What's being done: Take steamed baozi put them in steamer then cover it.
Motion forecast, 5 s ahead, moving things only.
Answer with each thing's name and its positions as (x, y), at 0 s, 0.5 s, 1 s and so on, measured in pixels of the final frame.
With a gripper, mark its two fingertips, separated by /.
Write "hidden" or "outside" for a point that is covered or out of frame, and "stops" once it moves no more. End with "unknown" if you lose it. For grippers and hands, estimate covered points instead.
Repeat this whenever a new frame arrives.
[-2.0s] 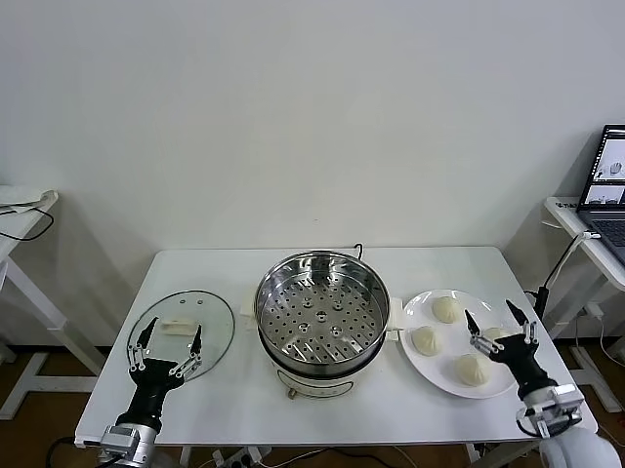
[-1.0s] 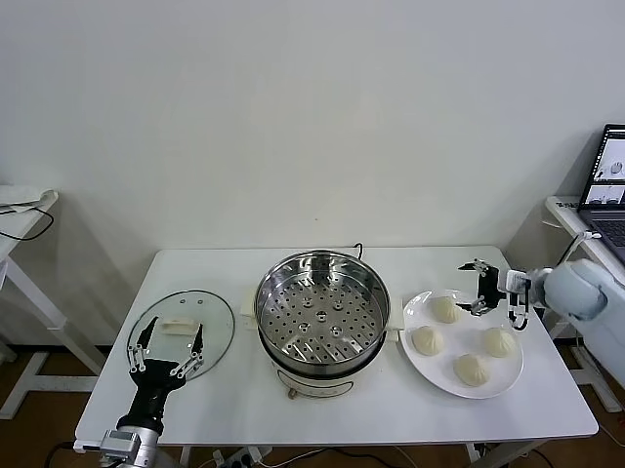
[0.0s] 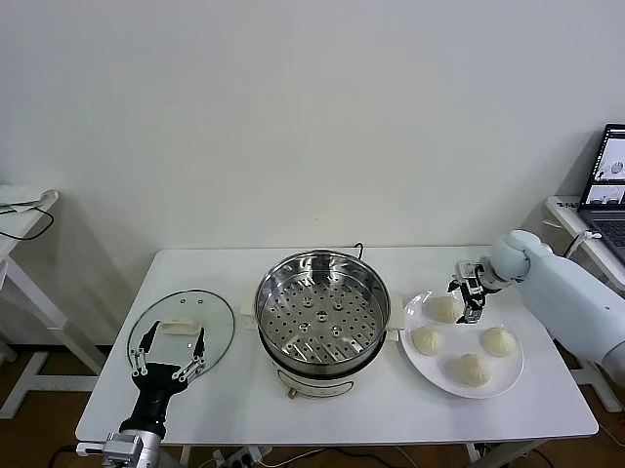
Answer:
white baozi: (446, 309) (446, 309) (446, 309) (443, 296) (417, 260) (369, 248) (332, 262) (322, 280) (321, 285) stops
robot's right gripper: (451, 290)/(459, 321) (448, 292)/(456, 323) (448, 294)/(456, 320) (448, 278)/(459, 305) (407, 237)/(432, 261) (341, 239)/(374, 250) (314, 262)/(346, 266) (310, 278)/(341, 281) (308, 280)/(341, 284) (314, 265)/(351, 273) (389, 254)/(422, 280)

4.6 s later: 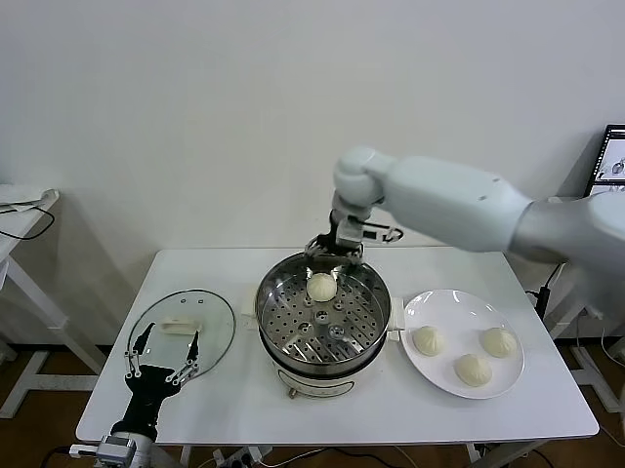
white baozi: (427, 340) (427, 340) (427, 340) (427, 340) (427, 340) (427, 340) (429, 338) (441, 325) (431, 301) (379, 290) (320, 292)
robot's left gripper: (150, 321)/(197, 329) (159, 323)/(206, 333) (166, 324)/(212, 334) (167, 324)/(213, 334) (167, 325)/(213, 335) (166, 326)/(212, 335) (166, 325)/(213, 335) (165, 324)/(212, 334) (165, 324)/(212, 334) (160, 320)/(208, 330) (155, 320)/(203, 329)
robot's right gripper: (324, 259)/(361, 270) (406, 257)/(435, 287) (440, 287)/(455, 322) (441, 312)/(451, 345) (432, 319)/(441, 352) (429, 323)/(437, 355) (432, 325)/(439, 352) (448, 308)/(456, 337) (432, 282)/(441, 313) (367, 268)/(374, 300) (319, 277)/(325, 307)

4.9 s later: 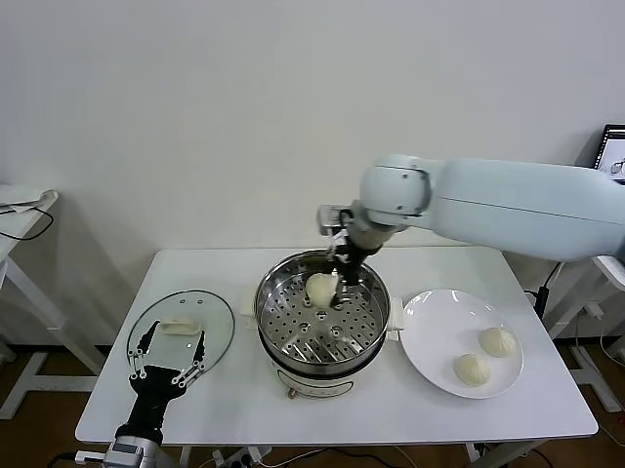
white baozi: (324, 292) (299, 298) (289, 308) stops
white baozi: (473, 370) (473, 370) (473, 370) (473, 370) (473, 370) (473, 370) (473, 370) (473, 370) (473, 369) (475, 350) (459, 298)
robot's left gripper: (155, 320)/(203, 329) (151, 319)/(199, 328) (152, 319)/(200, 328) (152, 322)/(200, 331) (157, 325)/(204, 335) (163, 325)/(210, 335) (164, 327)/(210, 337) stops
robot's right gripper: (324, 276)/(330, 306) (298, 284)/(303, 312) (292, 291)/(297, 322) (314, 274)/(323, 310) (414, 277)/(431, 314) (471, 321)/(491, 357) (474, 339)/(492, 375) (470, 348)/(487, 383) (470, 357)/(483, 383) (476, 342)/(489, 368) (457, 274)/(476, 299)

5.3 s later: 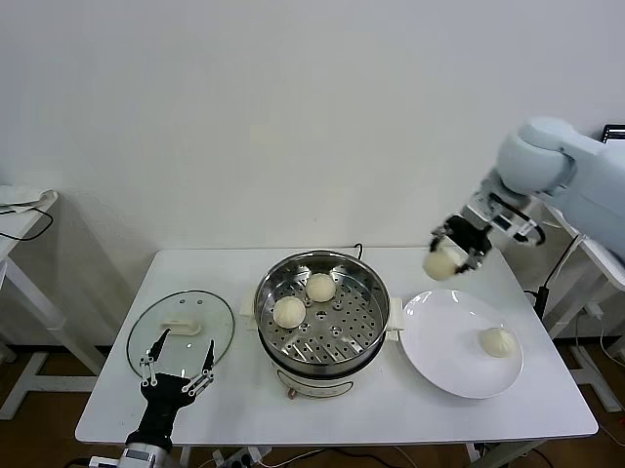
white baozi: (440, 263) (376, 260) (336, 292) (326, 323) (322, 342) stops
robot's left gripper: (166, 328)/(213, 338) (159, 326)/(206, 337) (150, 326)/(198, 336) (150, 325)/(198, 335) (150, 326)/(197, 335) (149, 327)/(196, 337) (153, 327)/(200, 337) (161, 326)/(208, 337) stops
robot's right gripper: (425, 249)/(450, 271) (359, 253)/(389, 263) (321, 291)/(351, 293) (311, 323)/(341, 322) (308, 342)/(339, 340) (307, 331)/(349, 331) (376, 280)/(412, 305) (464, 288)/(486, 322) (496, 308)/(513, 342) (500, 320)/(514, 354) (496, 324)/(510, 357)

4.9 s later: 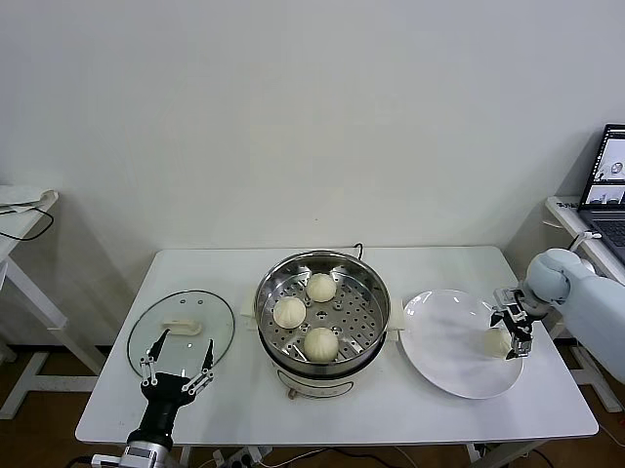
white baozi: (498, 341) (497, 341) (497, 336) (473, 315) (430, 292) (381, 290) (355, 299) (351, 312) (352, 318) stops
robot's left gripper: (166, 328)/(212, 338) (166, 327)/(212, 337) (166, 326)/(213, 336) (161, 320)/(208, 330) (160, 315)/(208, 326) (156, 314)/(205, 324) (151, 317)/(199, 326) (151, 317)/(198, 326) (151, 320)/(199, 329) (152, 315)/(200, 324) (151, 303)/(199, 313)
robot's right gripper: (496, 324)/(511, 357) (495, 327)/(508, 355) (496, 325)/(509, 352) (482, 296)/(493, 325) (427, 276)/(434, 308) (379, 273)/(386, 305) (357, 285)/(365, 315) (351, 298)/(360, 326) (349, 292)/(359, 328) (366, 261)/(370, 299) (393, 201)/(372, 234)

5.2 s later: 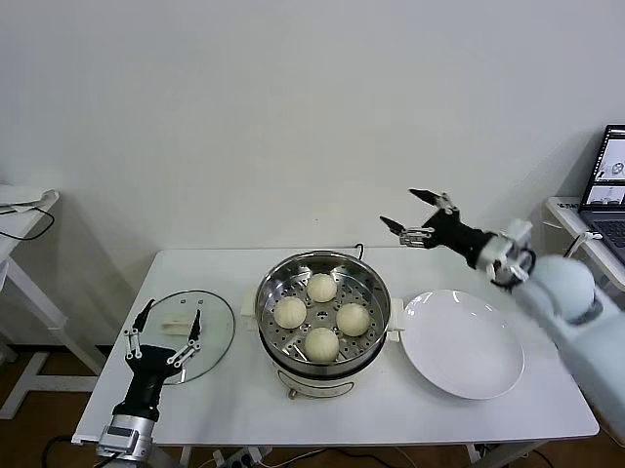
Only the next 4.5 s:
glass lid with cream handle: (181, 336) (181, 336) (181, 336) (181, 336) (181, 336) (181, 336) (181, 336) (180, 335) (180, 334) (168, 326)
robot's left gripper: (150, 299)/(198, 309) (150, 297)/(198, 308) (155, 314)/(191, 333) (162, 325)/(178, 346) (163, 313)/(174, 334) (168, 305)/(177, 327) (173, 298)/(181, 320) (176, 289)/(183, 312) (179, 295)/(182, 306) (172, 292)/(173, 295)
robot's right gripper: (416, 190)/(386, 216) (480, 251)/(438, 258) (518, 274)/(474, 270) (520, 282)/(475, 276) (517, 284)/(473, 278) stops

